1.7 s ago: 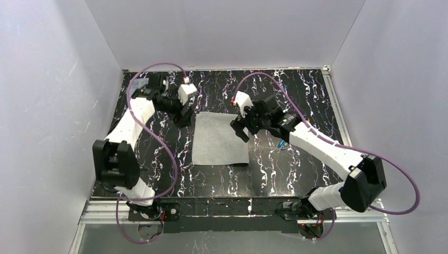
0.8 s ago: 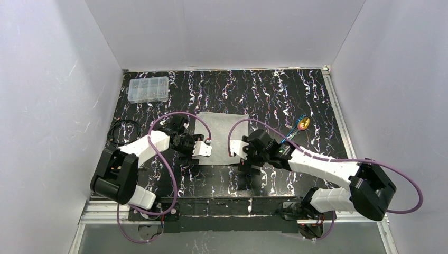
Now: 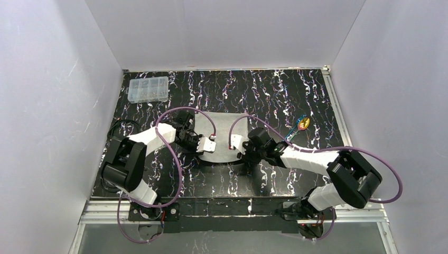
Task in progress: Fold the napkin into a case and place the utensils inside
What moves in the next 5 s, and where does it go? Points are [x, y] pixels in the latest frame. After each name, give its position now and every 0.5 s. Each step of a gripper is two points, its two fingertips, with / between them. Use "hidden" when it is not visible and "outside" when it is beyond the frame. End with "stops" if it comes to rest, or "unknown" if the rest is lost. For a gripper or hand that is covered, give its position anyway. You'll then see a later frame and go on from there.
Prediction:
left gripper: [197, 156]/[202, 154] [196, 148]/[200, 146] [194, 140]/[199, 137] [193, 131]/[197, 129] [194, 131]/[199, 126] [195, 130]/[200, 125] [195, 130]/[199, 125] [195, 130]/[199, 125] [195, 131]/[199, 127] [195, 135]/[199, 132] [196, 135]/[200, 131]
right gripper: [241, 159]/[247, 162] [241, 157]/[247, 160] [242, 156]/[247, 157] [242, 155]/[247, 154] [240, 150]/[245, 149] [243, 141]/[247, 141] [244, 136]/[249, 137] [240, 149]/[246, 149] [241, 149]/[247, 149] [244, 148]/[250, 149] [242, 146]/[248, 147]

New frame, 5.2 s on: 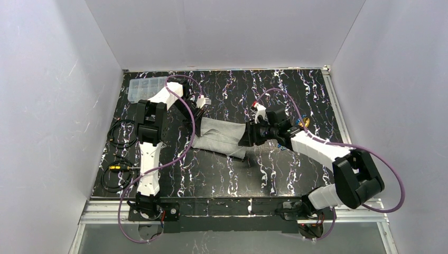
right gripper: [239, 144]/[246, 146] [231, 148]/[238, 149] [231, 150]/[238, 150] [232, 149]/[239, 149] [233, 147]/[239, 148] [233, 147]/[240, 148] [234, 150]/[241, 152] [235, 153]/[243, 155] [235, 151]/[242, 153] [233, 129]/[241, 131] [234, 118]/[241, 119]

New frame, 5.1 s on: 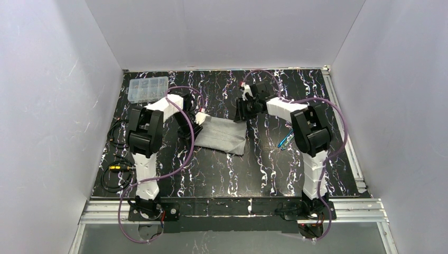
grey cloth napkin: [221, 135] [224, 143] [223, 149] [223, 149] [223, 149] [221, 147] stops
left gripper: [191, 140]/[197, 136] [199, 123]/[205, 120] [207, 120]/[213, 118] [198, 131]/[204, 129] [200, 138]/[205, 135] [207, 125]/[213, 122] [207, 119]/[214, 118] [196, 114]/[203, 115] [193, 125]/[204, 123] [191, 140]/[206, 132] [189, 150]/[208, 139]
right gripper: [235, 120]/[242, 121] [242, 148]/[248, 150] [240, 161]/[247, 162] [244, 162]/[251, 163] [244, 176]/[251, 178] [230, 175]/[238, 179] [220, 162]/[228, 166] [222, 139]/[231, 142] [221, 144]/[230, 147] [220, 153]/[229, 156] [219, 159]/[229, 162]

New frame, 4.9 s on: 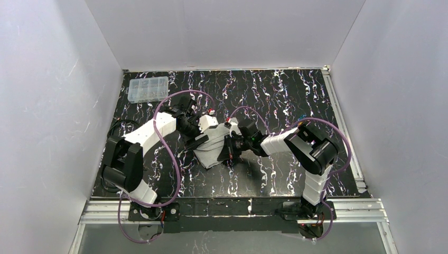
left gripper: [189, 150]/[208, 139] [189, 149]/[207, 139] [191, 146]/[204, 138] [192, 146]/[201, 142] [194, 148]/[202, 144] [195, 151]/[203, 147] [196, 153]/[203, 149] [196, 154]/[203, 150] [196, 154]/[203, 150] [195, 150]/[203, 149] [194, 144]/[200, 144]
right gripper: [219, 159]/[229, 162] [219, 159]/[229, 162] [217, 157]/[227, 159] [213, 155]/[224, 155] [212, 157]/[223, 157] [212, 160]/[223, 160] [216, 145]/[224, 147] [216, 130]/[221, 134] [214, 129]/[218, 134] [213, 134]/[219, 137] [209, 137]/[219, 140]

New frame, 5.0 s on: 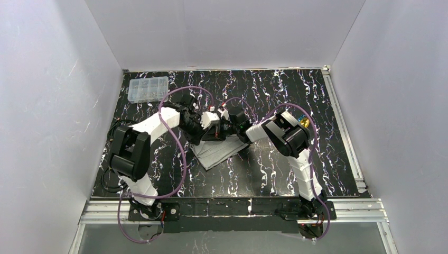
left gripper: [194, 144]/[199, 144] [193, 148]/[199, 146] [193, 150]/[200, 147] [193, 150]/[200, 147] [193, 150]/[200, 147] [193, 150]/[202, 146] [192, 150]/[208, 142] [193, 149]/[208, 140] [195, 159]/[202, 153] stops
right gripper: [209, 138]/[218, 140] [214, 133]/[221, 137] [220, 127]/[229, 131] [224, 125]/[233, 128] [227, 124]/[236, 128] [231, 122]/[239, 125] [232, 117]/[240, 120] [227, 125]/[235, 128] [223, 131]/[233, 133] [213, 131]/[222, 134] [214, 131]/[220, 136]

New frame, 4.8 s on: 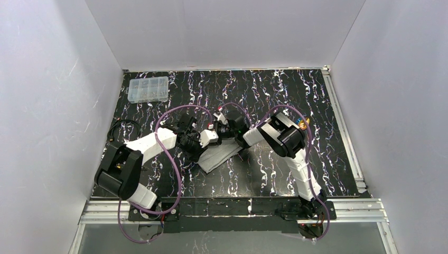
left gripper: [195, 160]/[202, 153] [195, 160]/[203, 153] [194, 157]/[202, 152] [195, 149]/[202, 146] [195, 142]/[203, 140] [191, 150]/[200, 148] [189, 164]/[197, 159] [188, 172]/[196, 166] [189, 172]/[196, 166] [194, 166]/[199, 160] [202, 151]/[207, 146]
right gripper: [212, 138]/[218, 142] [217, 117]/[225, 122] [227, 125]/[234, 128] [243, 136]/[249, 138] [252, 142]/[258, 143] [247, 119]/[254, 122] [236, 133]/[244, 134] [227, 130]/[234, 131] [216, 133]/[224, 134] [215, 140]/[223, 141] [215, 142]/[223, 144]

